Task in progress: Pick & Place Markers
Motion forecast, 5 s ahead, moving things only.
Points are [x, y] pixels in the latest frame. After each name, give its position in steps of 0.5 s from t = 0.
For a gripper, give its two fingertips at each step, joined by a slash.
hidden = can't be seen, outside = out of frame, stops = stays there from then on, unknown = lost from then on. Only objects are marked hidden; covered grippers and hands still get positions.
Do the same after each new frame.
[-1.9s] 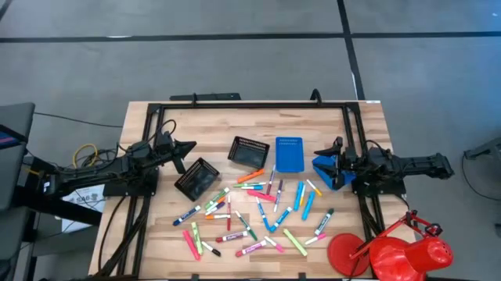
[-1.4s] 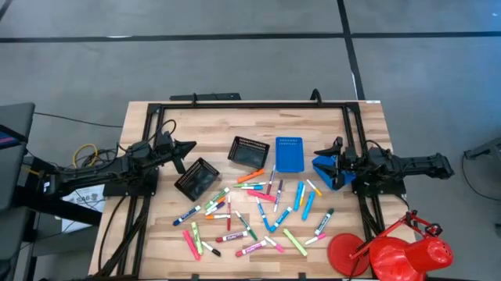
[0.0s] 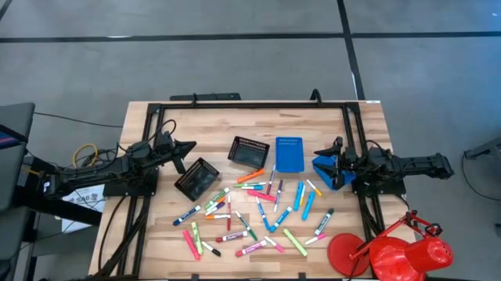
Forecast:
robot's left gripper: [196, 143]/[196, 143] [196, 143]/[196, 143] [196, 143]/[196, 143] [196, 143]/[196, 143] [194, 138]/[194, 138] [195, 139]/[196, 142] [210, 142]/[211, 147] [229, 162]/[229, 167] [232, 176]/[232, 182] [242, 178]/[243, 183] [242, 176]/[243, 181]
robot's right gripper: [313, 164]/[313, 154] [313, 164]/[313, 153] [313, 164]/[313, 153] [313, 164]/[313, 153] [314, 163]/[314, 153] [319, 157]/[318, 147] [321, 156]/[320, 146] [322, 157]/[321, 146] [279, 176]/[278, 165] [265, 184]/[265, 173] [265, 185]/[265, 174]

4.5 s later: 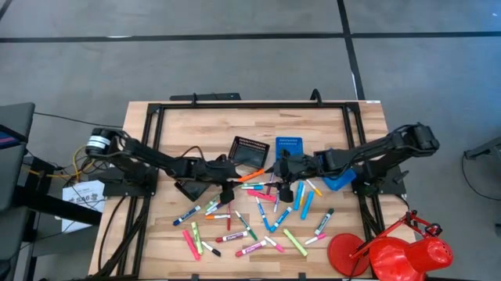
orange highlighter: [250, 176] [250, 176] [250, 176] [250, 176] [250, 176] [250, 173] [214, 171] [206, 175] [198, 178] [191, 181] [191, 181]
robot's left gripper: [242, 178]/[243, 183] [242, 176]/[243, 181] [242, 176]/[243, 181] [241, 176]/[242, 181] [243, 177]/[244, 181] [244, 175]/[245, 177] [205, 174]/[206, 176] [183, 174]/[185, 176] [191, 176]/[194, 180] [203, 172]/[205, 176] [214, 169]/[215, 174]
robot's right gripper: [265, 184]/[265, 173] [265, 185]/[265, 174] [265, 185]/[265, 174] [265, 185]/[265, 174] [265, 185]/[265, 174] [266, 185]/[265, 174] [266, 185]/[265, 174] [266, 185]/[265, 174] [266, 185]/[265, 174] [263, 186]/[263, 175] [263, 199]/[264, 189]

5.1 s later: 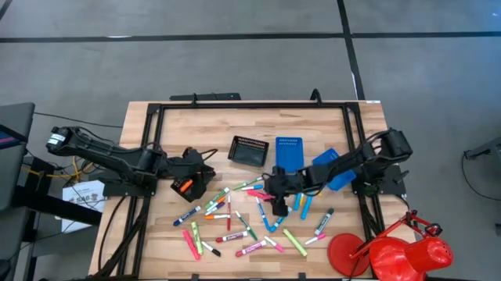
pink highlighter: [261, 196] [259, 194] [248, 194] [243, 185] [237, 176] [236, 176] [236, 176] [236, 176] [230, 175] [208, 173] [201, 177]
robot's left gripper: [214, 170]/[215, 174] [214, 170]/[215, 174] [219, 170]/[220, 174] [229, 172]/[230, 179] [232, 172]/[233, 181] [234, 174]/[234, 182] [237, 173]/[238, 181] [237, 175]/[238, 179] [233, 175]/[234, 178] [200, 169]/[201, 172] [190, 172]/[192, 174]
robot's right gripper: [264, 201]/[264, 191] [265, 196]/[265, 191] [252, 196]/[251, 191] [245, 181]/[245, 177] [242, 178]/[242, 175] [240, 178]/[240, 174] [240, 178]/[240, 174] [240, 178]/[240, 174] [242, 180]/[242, 172] stops

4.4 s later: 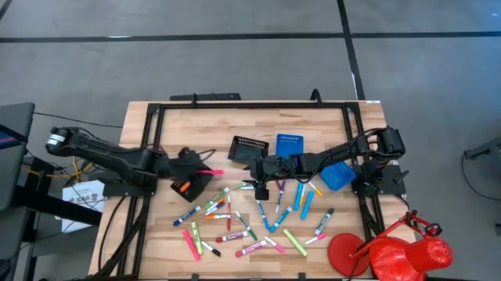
pink highlighter: [209, 172] [203, 176] [196, 180] stops
blue highlighter: [298, 196] [298, 196] [298, 196] [298, 196] [298, 196] [298, 196] [299, 196] [299, 196] [300, 197] [303, 197] [285, 198]
blue highlighter: [308, 205] [308, 205] [308, 205] [308, 205] [308, 205] [308, 205] [308, 205] [308, 205] [309, 205] [319, 209] [322, 211]
robot's left gripper: [208, 170]/[209, 173] [191, 171]/[193, 173] [196, 172]/[199, 177] [204, 171]/[207, 176] [217, 170]/[219, 175] stops
robot's right gripper: [243, 180]/[243, 170] [243, 180]/[243, 171] [243, 180]/[243, 171] [243, 180]/[243, 172] [256, 189]/[255, 180] [287, 190]/[291, 183] [300, 183]/[305, 179] [298, 186]/[303, 183] [298, 186]/[303, 184] [297, 190]/[301, 188] [280, 194]/[281, 191]

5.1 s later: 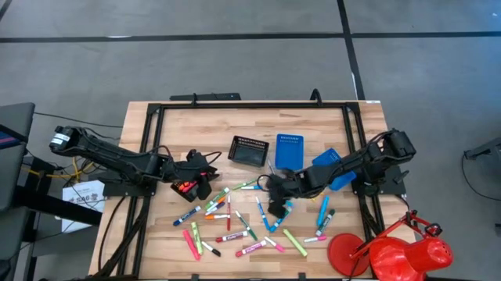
blue highlighter: [280, 198] [257, 188] [233, 178] [226, 175] [226, 175] [213, 175] [194, 174] [195, 176] [199, 181] [200, 185] [200, 186]
robot's left gripper: [218, 170]/[219, 175] [219, 170]/[220, 175] [226, 173]/[227, 179] [233, 172]/[234, 180] [234, 175]/[235, 178] [221, 179]/[222, 181] [194, 175]/[195, 178] [197, 178]/[199, 181] stops
robot's right gripper: [267, 196]/[268, 193] [233, 175]/[234, 171] [224, 174]/[224, 170] [221, 174]/[221, 170] [222, 175]/[222, 170] [223, 175]/[223, 164] [224, 176]/[225, 166] [225, 178]/[226, 167] [241, 191]/[240, 181] [285, 202]/[285, 191] [317, 204]/[324, 197]

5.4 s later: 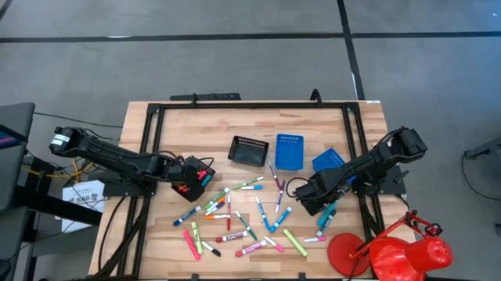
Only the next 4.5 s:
blue highlighter: [327, 214] [327, 214] [327, 214] [325, 214] [321, 213] [304, 204] [265, 181] [234, 179] [226, 179] [226, 180]
dark green Expo marker: [326, 223] [327, 223] [327, 223] [330, 225] [335, 229] stops
robot's left gripper: [200, 177]/[203, 182] [201, 177]/[204, 182] [203, 177]/[206, 182] [209, 173]/[211, 178] [209, 168]/[210, 173] [211, 165]/[213, 170] [216, 162]/[217, 168] [222, 167]/[223, 172] [225, 169]/[225, 175] [224, 170]/[225, 176]
robot's right gripper: [323, 207]/[332, 201] [320, 208]/[328, 203] [325, 215]/[333, 210] [321, 220]/[330, 217] [317, 217]/[324, 214] [310, 219]/[312, 218] [265, 186]/[266, 184] [230, 182]/[230, 179] [222, 184]/[222, 180] [224, 184]/[224, 181]

